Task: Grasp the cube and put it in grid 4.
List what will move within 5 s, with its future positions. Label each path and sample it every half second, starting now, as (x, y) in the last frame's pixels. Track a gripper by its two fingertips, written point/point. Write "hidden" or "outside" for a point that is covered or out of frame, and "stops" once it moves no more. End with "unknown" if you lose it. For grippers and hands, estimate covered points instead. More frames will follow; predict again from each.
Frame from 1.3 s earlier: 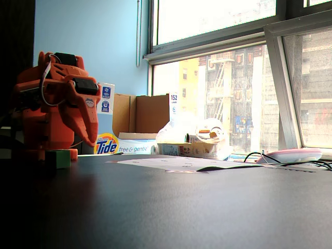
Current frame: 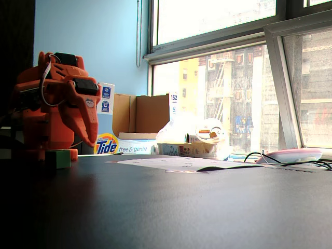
green cube: (58, 160) (58, 160) (58, 160) (58, 160) (58, 160) (58, 160) (58, 160) (58, 160) (58, 160) (57, 160) (76, 148)
orange gripper: (92, 147)/(94, 145) (92, 147)/(94, 145) (89, 152)/(91, 150) (86, 149)/(89, 146) (84, 141)/(89, 137) (77, 140)/(87, 139) (65, 141)/(79, 142) (54, 144)/(71, 146) (49, 152)/(67, 155) (48, 158)/(61, 161) (68, 148)/(78, 150)

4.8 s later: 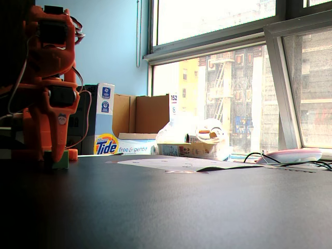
green cube: (56, 160) (107, 132) (157, 103) (187, 115) (201, 133) (206, 149) (208, 154) stops
orange gripper: (48, 158)/(57, 162) (98, 132)/(111, 132) (147, 106)/(165, 102) (178, 118)/(196, 114) (194, 135)/(210, 133) (199, 151)/(214, 150) (201, 156)/(217, 155) (199, 147)/(220, 145) (192, 105)/(220, 96) (156, 73)/(169, 65) (117, 107)/(120, 102)

